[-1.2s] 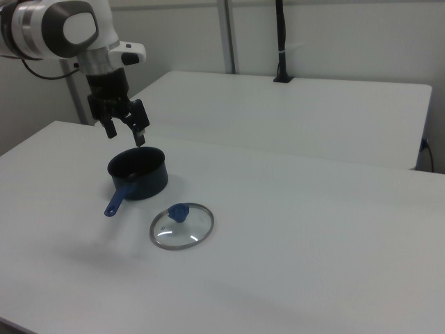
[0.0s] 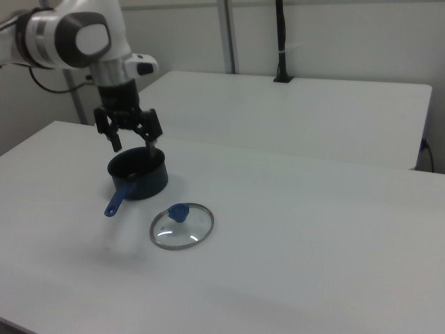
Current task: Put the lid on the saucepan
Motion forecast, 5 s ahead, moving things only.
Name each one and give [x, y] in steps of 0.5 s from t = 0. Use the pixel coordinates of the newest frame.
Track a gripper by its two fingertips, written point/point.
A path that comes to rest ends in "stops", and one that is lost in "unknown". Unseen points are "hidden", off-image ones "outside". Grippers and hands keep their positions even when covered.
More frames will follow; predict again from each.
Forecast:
glass lid with blue knob: [182, 225] [182, 225] [182, 225] [182, 225] [183, 225] [176, 213] [154, 179] [133, 146] [134, 153] [135, 158] [134, 156]
gripper: [152, 154]/[121, 150] [185, 189]/[150, 189] [197, 219]/[165, 220] [199, 212]/[169, 213] [195, 211]/[168, 212] [192, 215]/[172, 216] [194, 188]/[175, 188] [144, 138]/[129, 135] [141, 146]/[127, 143] [144, 153]/[130, 150] [141, 152]/[128, 149]

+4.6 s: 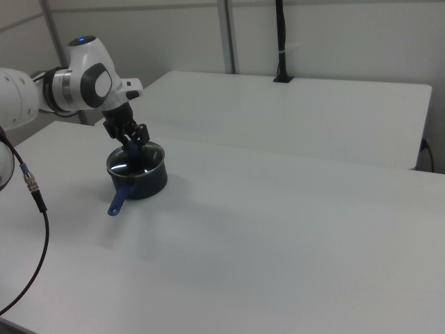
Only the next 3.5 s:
gripper: [145, 152]/[131, 149] [141, 151]/[127, 148] [145, 150]/[131, 147] [144, 150]/[131, 148] [144, 150]/[131, 148] [144, 149]/[123, 146] [143, 144]/[121, 142] [152, 144]/[125, 141]

